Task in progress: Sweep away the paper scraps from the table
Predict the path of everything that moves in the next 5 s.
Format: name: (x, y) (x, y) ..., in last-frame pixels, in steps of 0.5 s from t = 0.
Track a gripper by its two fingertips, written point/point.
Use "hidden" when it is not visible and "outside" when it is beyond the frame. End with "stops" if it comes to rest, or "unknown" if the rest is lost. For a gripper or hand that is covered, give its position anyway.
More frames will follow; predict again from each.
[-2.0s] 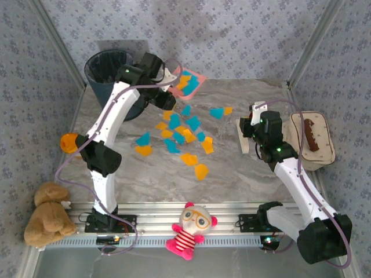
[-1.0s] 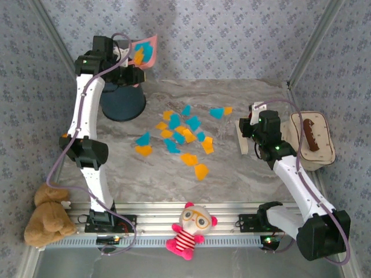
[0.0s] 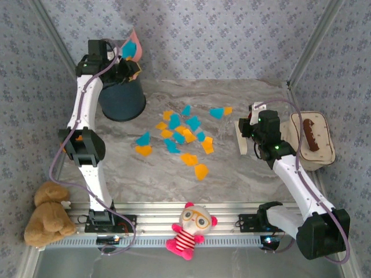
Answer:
pink dustpan: (132, 49) (126, 47) (122, 49) (122, 48) (119, 48) (117, 47) (115, 47) (120, 49) (131, 61) (134, 76) (134, 83)
beige hand brush: (243, 136) (243, 137) (242, 137) (242, 138) (242, 138) (242, 138) (242, 138) (239, 137) (227, 136) (212, 140) (208, 147)
blue paper scrap: (129, 49) (122, 47) (118, 52) (118, 52) hidden hidden hidden hidden hidden hidden hidden
robot's left gripper: (137, 74)/(139, 71) (134, 71)/(136, 67) (134, 70)/(135, 66) (135, 67)/(135, 63) (135, 65)/(134, 60) (132, 60)/(130, 55) (130, 57)/(127, 53) (133, 60)/(132, 56) (145, 85)/(147, 82) (137, 106)/(141, 105) (134, 116)/(138, 115)
robot's right gripper: (242, 119)/(247, 119) (242, 119)/(247, 119) (242, 120)/(247, 120) (242, 120)/(247, 120) (242, 120)/(247, 120) (242, 121)/(247, 121) (242, 121)/(246, 121) (241, 120)/(245, 120) (234, 116)/(238, 116) (212, 123)/(215, 123) (201, 136)/(203, 135)

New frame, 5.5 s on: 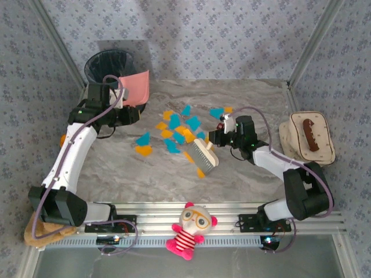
pink dustpan: (134, 90) (135, 92) (137, 94) (138, 97) (140, 99) (147, 105) (157, 113) (175, 130) (188, 148) (195, 159) (198, 163)
beige hand brush: (203, 154) (219, 142) (222, 131) (222, 119) (221, 108) (227, 116) (232, 123) (238, 125) (253, 138) (258, 143) (253, 140)
orange paper scrap: (203, 170) (214, 158) (219, 154) (222, 153) (225, 152) (225, 153) (225, 155) stops
orange paper scrap: (191, 156) (209, 142) (216, 139) (219, 138) (223, 137) (226, 140) (228, 142) stops
orange paper scrap: (209, 142) hidden hidden hidden (233, 136) (234, 136) (235, 137) stops
blue paper scrap: (217, 113) (217, 113) (217, 113) (217, 113) (217, 113) (221, 118) (225, 122) hidden (230, 128) stops
blue paper scrap: (201, 136) (209, 129) (212, 127) (212, 127) (213, 126) (217, 133) (221, 139) stops
robot's left gripper: (134, 117)/(138, 116) (134, 118)/(138, 117) (135, 119)/(139, 119) (136, 122)/(140, 122) (136, 125)/(141, 124) (138, 128)/(142, 128) (146, 134)/(150, 135) (159, 148)/(162, 150) (167, 161)/(170, 165) (175, 168)/(177, 171) (177, 169)/(179, 173)
robot's right gripper: (208, 133)/(211, 132) (223, 123)/(227, 123) (234, 120)/(238, 120) (236, 104)/(239, 105) (235, 94)/(238, 96) (238, 101)/(240, 103) (247, 110)/(250, 112) (249, 106)/(253, 108) (256, 124)/(261, 124) (257, 127)/(262, 127) (248, 124)/(253, 123)

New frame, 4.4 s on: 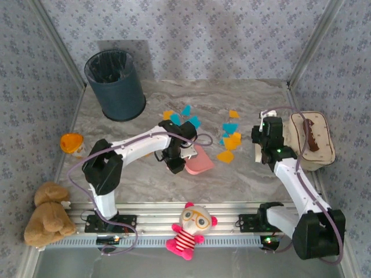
pink dustpan: (195, 159) (198, 162) (199, 164) (203, 162) (206, 159) (204, 155) (202, 154) (198, 152) stops
beige hand brush: (259, 144) (254, 140) (246, 141) (237, 144) (229, 148) (228, 150) (239, 139) (248, 123) (249, 110) (238, 118) (227, 128)
orange paper scrap: (225, 156) (225, 156) (225, 156) (221, 158) (217, 159) (212, 157) (208, 156) (204, 154) stops
orange paper scrap: (230, 143) (230, 143) (230, 143) (224, 144) (217, 144) (210, 143) stops
orange paper scrap: (236, 138) (236, 138) (236, 138) (229, 140) (222, 141) (217, 140) (218, 139) (219, 139) (219, 139) (219, 139) (217, 142)
blue paper scrap: (230, 128) (230, 128) (230, 128) (229, 127) (228, 126) (229, 126) (229, 127) (229, 128) (230, 128) (230, 128) (222, 134)
blue paper scrap: (223, 141) (223, 141) (223, 141) (216, 142) (211, 142) hidden (206, 137) (203, 136) stops
robot's left gripper: (173, 167)/(176, 171) (178, 169)/(180, 173) (177, 170)/(179, 174) (182, 168)/(183, 172) (184, 166)/(186, 169) (183, 163)/(185, 166) (178, 163)/(181, 166) (175, 164)/(177, 167) stops
robot's right gripper: (258, 127)/(263, 128) (251, 124)/(255, 123) (242, 124)/(247, 124) (231, 127)/(236, 126) (223, 129)/(228, 128) (223, 132)/(228, 130) (240, 122)/(245, 122) (253, 105)/(257, 105) (243, 95)/(247, 94) (228, 104)/(231, 102) (216, 115)/(220, 112)

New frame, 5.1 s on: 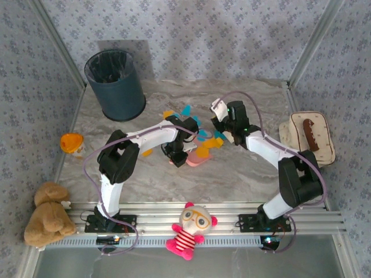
pink dustpan: (197, 151) (198, 149) (199, 150) (199, 151) (196, 153) (192, 156) (190, 156) (192, 153) stops
beige hand brush: (225, 130) (218, 138) (215, 141) (215, 138) (218, 132) (218, 131) (214, 132) (209, 139) (208, 145) (212, 138) (209, 142)
orange paper scrap: (202, 152) (199, 152) (197, 155) (196, 156) (193, 158) (188, 160) (186, 160) (188, 158) stops
orange paper scrap: (209, 143) (205, 147) (202, 142) (202, 143) (199, 144) (196, 146) (195, 145) hidden hidden hidden hidden
orange paper scrap: (217, 142) (212, 148) (207, 152) (206, 153) (203, 154) (199, 157) stops
blue paper scrap: (220, 135) (204, 136) (205, 144) (204, 139) (204, 137) (204, 136) (204, 136) (201, 141) (197, 145) stops
blue paper scrap: (202, 136) (200, 137) (201, 148) (201, 150) (198, 150) (194, 153) (193, 152) (199, 151) (202, 152) stops
robot's left gripper: (175, 162)/(177, 165) (177, 161)/(180, 164) (178, 161)/(181, 164) (178, 162)/(181, 165) (175, 163)/(177, 166) (170, 167)/(173, 170) (167, 167)/(170, 170) (171, 164)/(174, 167) stops
robot's right gripper: (214, 117)/(217, 114) (207, 124)/(211, 121) (204, 127)/(208, 124) (206, 123)/(210, 121) (216, 117)/(220, 115) (214, 116)/(218, 114) (206, 117)/(210, 114) (198, 126)/(201, 123) (198, 130)/(201, 127) (205, 124)/(209, 122) (201, 127)/(205, 125)

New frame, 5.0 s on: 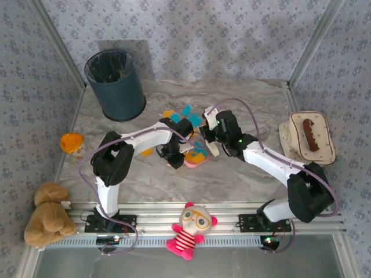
pink dustpan: (194, 152) (195, 149) (192, 133) (176, 94) (148, 65) (131, 54) (123, 44) (121, 42) (120, 43) (120, 49) (122, 64)
beige hand brush: (209, 142) (216, 137) (236, 135) (241, 139) (241, 140) (240, 142) (239, 142) (239, 142) (239, 142) (232, 139) (216, 132)
orange paper scrap: (190, 156) (190, 153) (185, 137) (168, 100) (142, 74) (127, 64) (121, 57) hidden hidden hidden hidden
orange paper scrap: hidden (193, 149) (188, 133) (177, 102) hidden hidden hidden hidden hidden hidden hidden
orange paper scrap: (198, 158) (199, 155) (198, 136) (180, 97) (149, 70) (131, 59) (121, 50) (117, 47) (116, 49) hidden hidden
blue paper scrap: (198, 145) (198, 142) (194, 124) (175, 85) (146, 57) (126, 49) (114, 44) (111, 42) hidden hidden hidden
blue paper scrap: (202, 152) (203, 149) (201, 128) (179, 88) (141, 66) (124, 59) (115, 52) (112, 48) hidden hidden hidden
robot's left gripper: (173, 164)/(176, 167) (174, 162)/(177, 165) (173, 151)/(176, 154) (165, 117)/(169, 118) (147, 92)/(150, 91) (134, 79)/(137, 76) (130, 70)/(132, 66) (132, 62)/(132, 58) (134, 60)/(133, 56) (133, 55)/(131, 51) (133, 56)/(131, 51)
robot's right gripper: (201, 127)/(205, 124) (210, 122)/(214, 121) (238, 119)/(243, 119) (240, 124)/(245, 123) (241, 125)/(246, 125) (240, 126)/(245, 126) (240, 126)/(245, 126) (240, 126)/(245, 126) (239, 127)/(244, 126) (239, 127)/(243, 127) (235, 126)/(240, 126)

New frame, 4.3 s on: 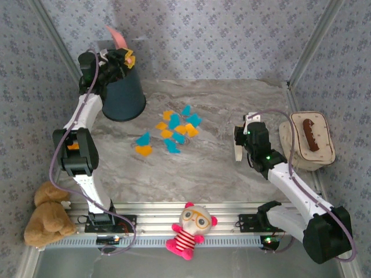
pink dustpan: (119, 42) (121, 58) (123, 74) (125, 89) (133, 101) (143, 112) (157, 121) (162, 126) (162, 129) (164, 131) (167, 136)
beige hand brush: (238, 142) (222, 135) (206, 127) (190, 119) (190, 120) (192, 122) (203, 131) (205, 133) (204, 121) (205, 120) (210, 125)
blue paper scrap: (194, 120) (194, 120) (194, 120) (194, 120) (195, 120) (198, 122) (207, 127) (209, 128) (210, 128) (210, 128) (214, 130)
orange paper scrap: (191, 130) (191, 130) (191, 130) (191, 130) (192, 132) (195, 135) (205, 146) (210, 150) stops
blue paper scrap: (186, 111) hidden hidden hidden hidden (190, 111) (197, 117) (198, 120) hidden hidden hidden
blue paper scrap: (174, 121) (174, 121) (174, 121) (174, 121) (174, 123) (176, 126) (186, 134) (192, 141) (194, 142) stops
orange paper scrap: (181, 130) (181, 130) (181, 130) (181, 130) (180, 132) (181, 135) (191, 143) (198, 151) (199, 152) stops
robot's left gripper: (133, 56)/(132, 52) (133, 57)/(131, 52) (129, 63)/(130, 59) (129, 117)/(132, 115) (132, 134)/(136, 133) (140, 138)/(143, 138) (148, 145)/(152, 146) (150, 148)/(154, 149) (148, 151)/(152, 152) (148, 152)/(152, 154) (151, 156)/(155, 158)
robot's right gripper: (239, 127)/(243, 127) (238, 127)/(243, 127) (223, 116)/(227, 116) (197, 98)/(201, 98) (193, 93)/(196, 94) (203, 104)/(206, 106) (213, 112)/(216, 113) (213, 114)/(217, 115) (215, 101)/(218, 102) (213, 97)/(216, 99) (221, 107)/(224, 109)

